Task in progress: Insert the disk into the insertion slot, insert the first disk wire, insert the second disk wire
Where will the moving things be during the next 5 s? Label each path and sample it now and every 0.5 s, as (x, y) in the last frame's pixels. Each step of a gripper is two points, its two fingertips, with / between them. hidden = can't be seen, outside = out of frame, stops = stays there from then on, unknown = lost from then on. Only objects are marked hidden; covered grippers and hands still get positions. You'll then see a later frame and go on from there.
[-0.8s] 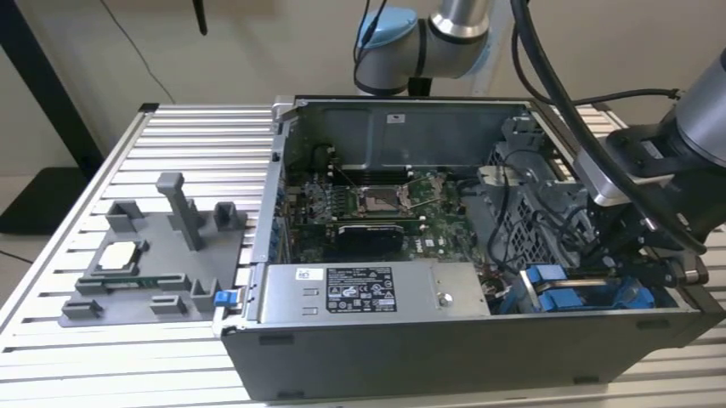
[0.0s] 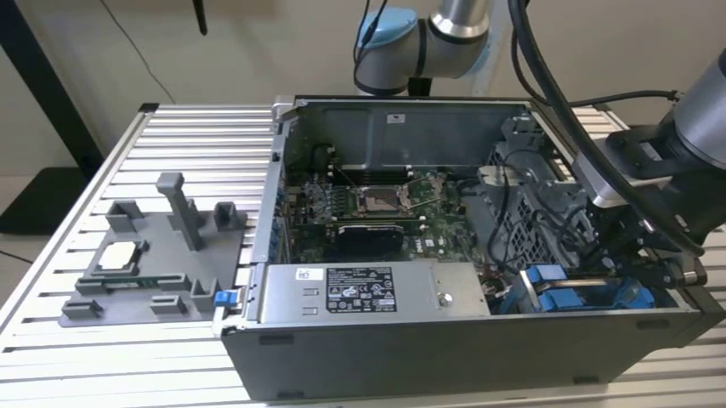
gripper: (593, 260)/(593, 260) (594, 260)/(594, 260) (594, 261)/(594, 261) (593, 262)/(593, 262) (592, 262)/(592, 262) (590, 261)/(590, 261) (589, 261)/(589, 261) (588, 262)/(588, 262) (580, 221)/(612, 295) (589, 206)/(624, 282) (599, 191)/(637, 267)

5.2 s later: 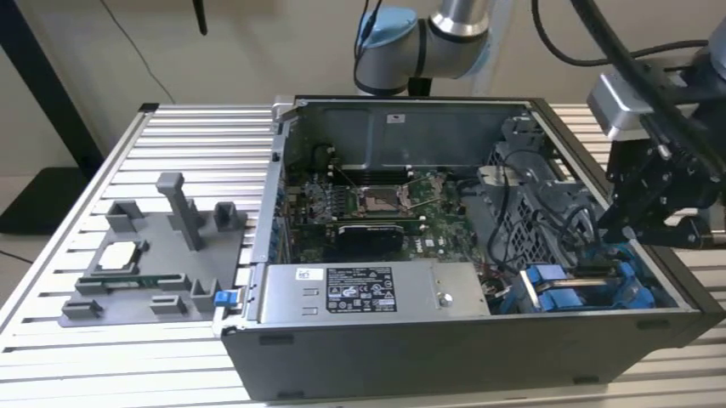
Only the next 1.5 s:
gripper: (603, 184)/(643, 261) (614, 166)/(658, 244) (619, 159)/(664, 237) (619, 158)/(664, 237)

